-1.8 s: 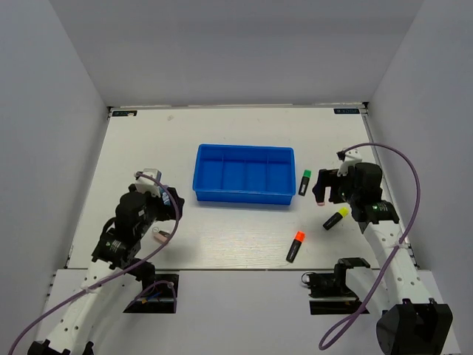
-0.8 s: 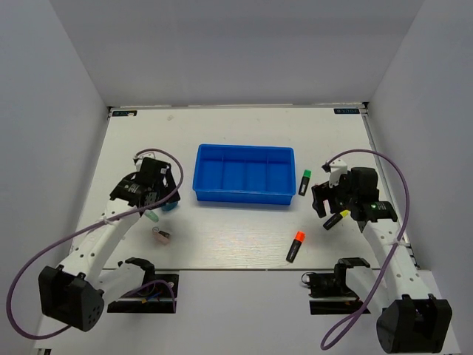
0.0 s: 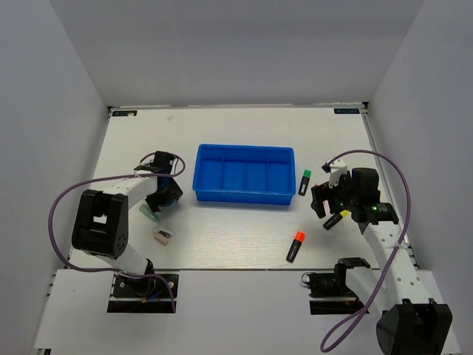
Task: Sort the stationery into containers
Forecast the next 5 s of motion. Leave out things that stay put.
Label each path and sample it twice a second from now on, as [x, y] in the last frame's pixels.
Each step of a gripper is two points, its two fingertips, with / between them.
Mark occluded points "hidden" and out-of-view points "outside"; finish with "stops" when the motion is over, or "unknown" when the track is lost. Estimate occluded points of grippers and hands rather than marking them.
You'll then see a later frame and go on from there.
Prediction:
small round blue jar: [168, 199] [165, 173] [178, 155] [196, 155] [207, 164] [212, 170] stops
pink translucent stationery item: [319, 194] [319, 194] [319, 194] [319, 194] [319, 194] [319, 194] [319, 194] [319, 194] [320, 194] [327, 189] [294, 172]
robot's left gripper: [160, 209]/[175, 199] [161, 200]/[179, 193] [173, 169]/[192, 165] [197, 172]/[216, 171] [198, 173]/[216, 172] [200, 173]/[216, 172] [179, 176]/[204, 174] [146, 218]/[171, 211] [144, 221]/[168, 212] [145, 222]/[168, 213] [146, 229]/[165, 217]
robot's right gripper: [312, 205]/[332, 194] [311, 205]/[331, 194] [311, 205]/[331, 195] [310, 205]/[330, 195] [310, 205]/[330, 195] [311, 205]/[331, 195] [329, 201]/[332, 200] [317, 194]/[327, 192] [315, 195]/[323, 193] [325, 197]/[330, 195] [303, 169]/[307, 167]

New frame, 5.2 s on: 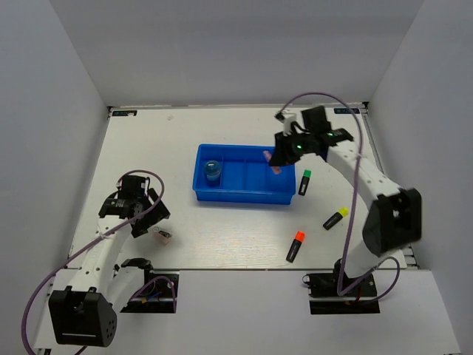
pale green translucent stationery item: hidden [149, 213] [149, 213] [152, 210] [162, 198] [203, 182] [233, 173] [228, 178] stops
pink translucent stationery item: [272, 162] [231, 161] [237, 169] [237, 171] [237, 171] hidden hidden [239, 173] stops
robot's left gripper: [147, 230]/[166, 217] [142, 223]/[157, 211] [145, 222]/[157, 212] [149, 213]/[153, 210] [160, 189]/[165, 186] [229, 151]/[235, 151] [227, 168]/[241, 168] [231, 169]/[231, 169] [181, 214]/[202, 219] [180, 219]/[201, 224] [181, 220]/[201, 225]
robot's right gripper: [269, 163]/[272, 162] [229, 161]/[233, 161] [232, 173]/[243, 172] [251, 178]/[262, 175] [281, 185]/[282, 185] [303, 190]/[311, 188] [310, 189]/[327, 187] [303, 173]/[315, 174] [299, 179]/[311, 180] [304, 180]/[310, 181] [313, 163]/[319, 163]

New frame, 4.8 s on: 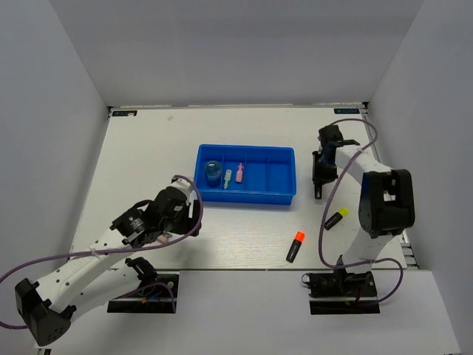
green-capped black highlighter: [318, 186] [280, 162] [258, 163] [258, 177] stops
orange-capped black highlighter: [295, 246] [295, 246] [295, 246] [295, 246] hidden hidden hidden hidden hidden [249, 179] [249, 179]
robot's left gripper: [180, 219]/[200, 225] [189, 224]/[209, 231] [205, 227]/[224, 237] [247, 232]/[247, 232] [287, 238]/[303, 253] [291, 243]/[304, 253] [290, 244]/[296, 249] [270, 188]/[277, 192] [253, 158]/[260, 159] [251, 161]/[266, 163] [195, 186]/[219, 190]
robot's right gripper: [315, 182]/[321, 183] [274, 159]/[279, 158] [252, 161]/[259, 160] [274, 164]/[274, 164] [327, 181]/[327, 181] [331, 181]/[331, 181] [326, 181]/[335, 182] [324, 182]/[338, 184] [321, 186]/[334, 187] [316, 191]/[334, 189] [322, 226]/[326, 208]

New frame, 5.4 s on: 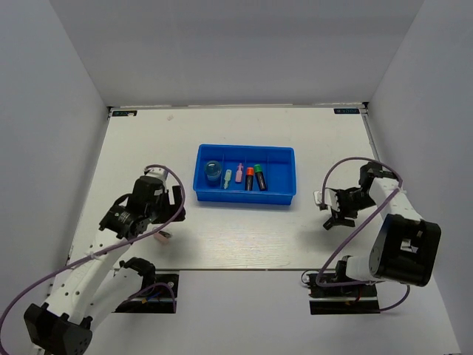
yellow-capped black highlighter: [336, 218] [336, 218] [333, 218] [323, 218] [315, 218] [315, 218] [314, 214] [316, 217] [295, 201] [264, 178] [259, 175]
robot's left gripper: [160, 212]/[184, 211] [162, 213]/[184, 209] [160, 212]/[182, 209] [155, 214]/[178, 209] [152, 215]/[175, 208] [152, 216]/[175, 209] [152, 215]/[175, 209] [152, 215]/[175, 208] [152, 215]/[175, 209] [152, 219]/[175, 211] [152, 228]/[171, 213]
robot's right gripper: [333, 224]/[329, 206] [341, 223]/[337, 207] [341, 220]/[340, 215] [326, 210]/[326, 210] [314, 211]/[315, 201] [313, 224]/[315, 213] [313, 217]/[314, 212] [316, 216]/[318, 211] [308, 210]/[310, 205] [258, 178]/[263, 176] [255, 165]/[262, 164]

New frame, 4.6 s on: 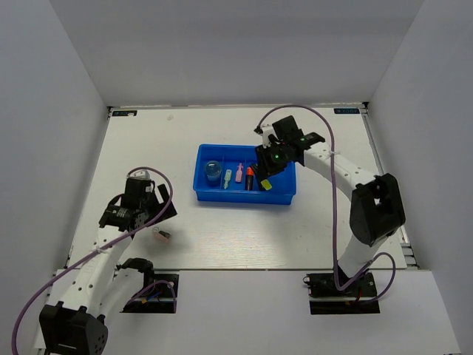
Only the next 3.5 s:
small pink stapler: [162, 236] [162, 236] [162, 236] [162, 235] [222, 176] [273, 167] [277, 183] [274, 189]
robot's left gripper: [152, 220]/[174, 211] [153, 230]/[172, 215] [155, 237]/[172, 220] [161, 238]/[167, 232] [220, 178]/[229, 176] [278, 168]/[285, 167] [273, 173]/[292, 170] [225, 170]/[248, 172]
robot's right gripper: [257, 177]/[262, 175] [254, 166]/[263, 165] [256, 164]/[272, 160] [283, 170]/[294, 167] [319, 183]/[319, 183] [332, 185]/[332, 185] [327, 187]/[340, 187] [321, 188]/[345, 187]

